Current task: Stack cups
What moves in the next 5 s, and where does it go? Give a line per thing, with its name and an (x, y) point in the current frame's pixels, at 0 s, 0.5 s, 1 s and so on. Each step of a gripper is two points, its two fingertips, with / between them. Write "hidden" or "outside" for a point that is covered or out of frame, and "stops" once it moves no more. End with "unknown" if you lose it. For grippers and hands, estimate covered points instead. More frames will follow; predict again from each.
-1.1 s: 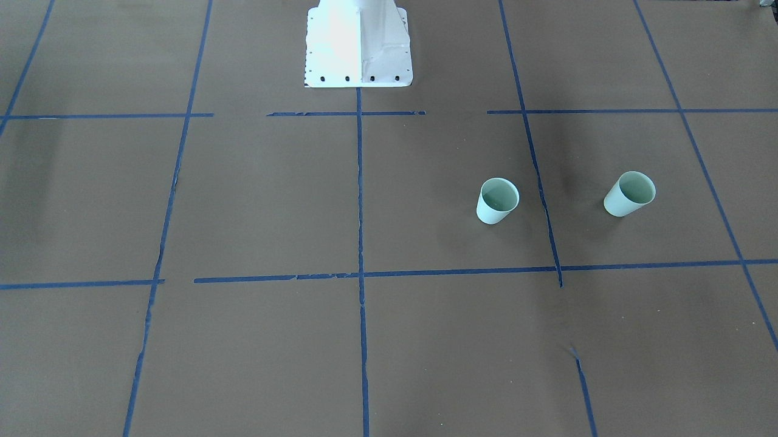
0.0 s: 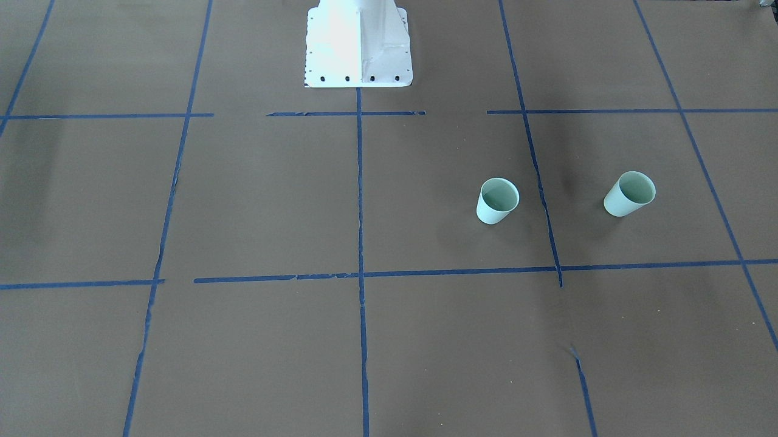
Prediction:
mint green cup: (628, 194) (628, 194) (628, 194) (628, 194) (628, 194) (628, 194) (622, 191) (596, 181) (543, 177) (507, 175) (507, 177)
robot's left gripper: outside outside outside/(738, 170) (698, 180)/(660, 184) (677, 180)/(640, 186) (663, 183)/(637, 187) (640, 188)/(639, 188) (613, 175)/(612, 175) (534, 168)/(533, 169) (521, 167)/(520, 167) (521, 168)/(520, 169)

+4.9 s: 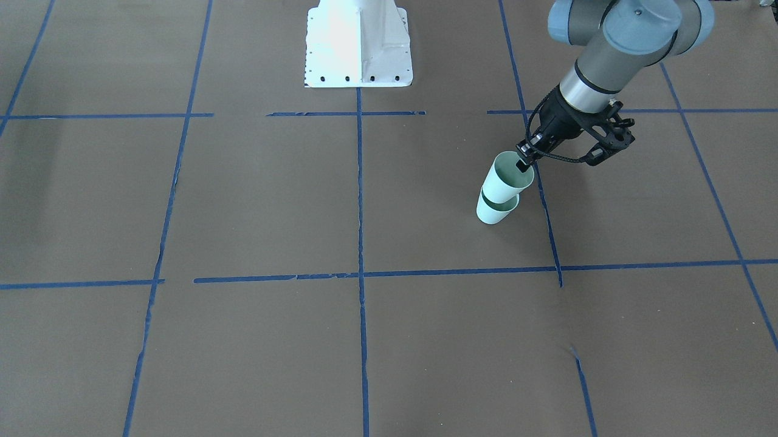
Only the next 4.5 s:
mint green cup: (507, 177) (509, 178) (508, 182) (503, 192) stops
robot's left gripper: (521, 168)/(520, 169) (523, 168)/(522, 169) (526, 168)/(520, 171) (551, 160)/(519, 175) (684, 163)/(641, 166) outside/(777, 140) outside outside outside outside

